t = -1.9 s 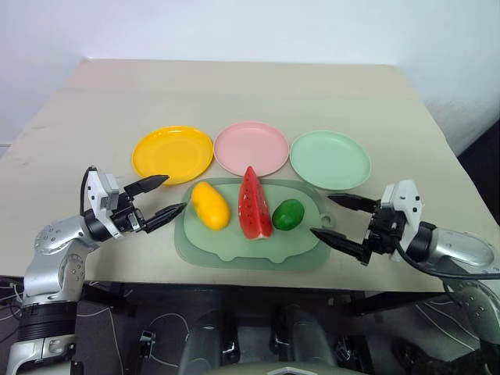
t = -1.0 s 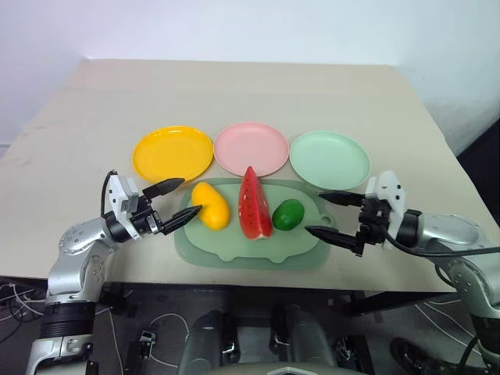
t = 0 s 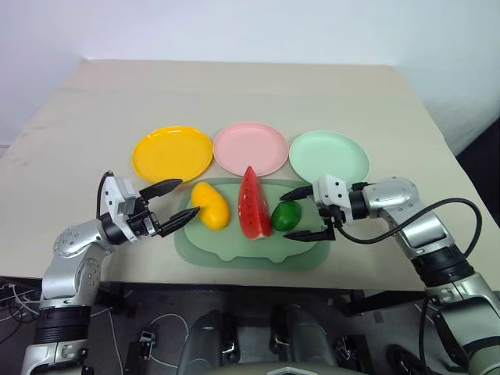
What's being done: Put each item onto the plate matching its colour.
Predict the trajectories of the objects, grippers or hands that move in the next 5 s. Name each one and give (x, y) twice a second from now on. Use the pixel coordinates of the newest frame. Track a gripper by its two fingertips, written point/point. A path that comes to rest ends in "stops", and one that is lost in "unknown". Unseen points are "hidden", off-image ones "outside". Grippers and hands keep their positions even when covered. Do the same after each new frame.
green lime: (286, 216) (285, 211) (293, 201) (315, 169) (321, 165) (324, 172) hidden hidden hidden hidden (322, 171)
red watermelon slice: (254, 205) (254, 205) (254, 205) (254, 205) (254, 205) (252, 205) (252, 205) (252, 205) (254, 205) (258, 181) (262, 140)
left gripper: (183, 180)/(200, 208) (178, 180)/(196, 207) (174, 179)/(193, 205) (174, 176)/(193, 202) (176, 174)/(196, 201) (178, 175)/(197, 201) (182, 173)/(201, 198) (186, 172)/(205, 197) (187, 171)/(206, 196) (186, 170)/(205, 195) (185, 166)/(204, 192)
right gripper: (279, 198)/(284, 236) (276, 197)/(281, 229) (284, 189)/(286, 217) (313, 161)/(302, 180) (323, 156)/(310, 174) (324, 164)/(306, 186) (290, 173)/(271, 190) (260, 181)/(242, 195) (257, 186)/(241, 205) (263, 169)/(248, 188) (266, 135)/(253, 145)

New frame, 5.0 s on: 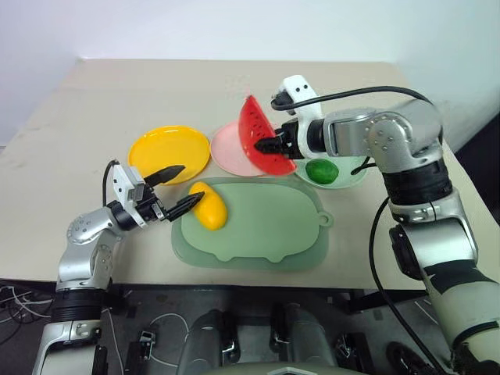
red watermelon slice: (263, 140) (251, 144) (240, 142) (238, 143) (241, 142) (245, 142) (246, 142) stops
yellow mango: (208, 205) (202, 207) (201, 207) (201, 207) (203, 206) (207, 206) (208, 205) (208, 205) (212, 207) (213, 169) (178, 139)
left gripper: (185, 166)/(205, 192) (178, 165)/(199, 191) (177, 167)/(198, 192) (177, 165)/(198, 191) (175, 163)/(196, 189) (182, 153)/(197, 181) (205, 164)/(206, 197) (214, 182)/(203, 215) (221, 192)/(208, 219) (213, 153)/(211, 179) (169, 128)/(183, 145)
right gripper: (267, 134)/(254, 145) (255, 137)/(243, 148) (245, 131)/(230, 145) (261, 115)/(238, 131) (275, 149)/(254, 174) (287, 168)/(266, 195) (294, 168)/(273, 195) (299, 169)/(277, 194) (305, 169)/(282, 193) (302, 166)/(280, 191) (289, 167)/(269, 194)

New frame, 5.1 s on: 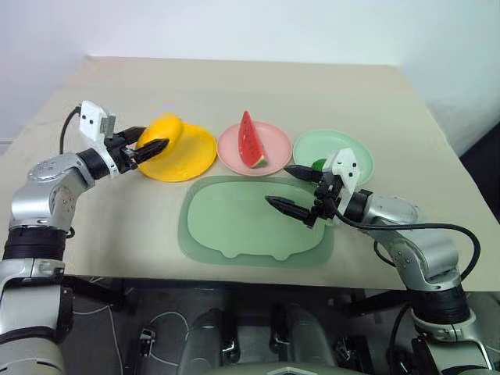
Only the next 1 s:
yellow mango: (160, 136) (165, 136) (179, 148)
left gripper: (150, 129)/(169, 141) (155, 132)/(175, 138) (165, 137)/(191, 145)
right gripper: (284, 168)/(265, 197) (275, 173)/(257, 205) (278, 172)/(259, 203)

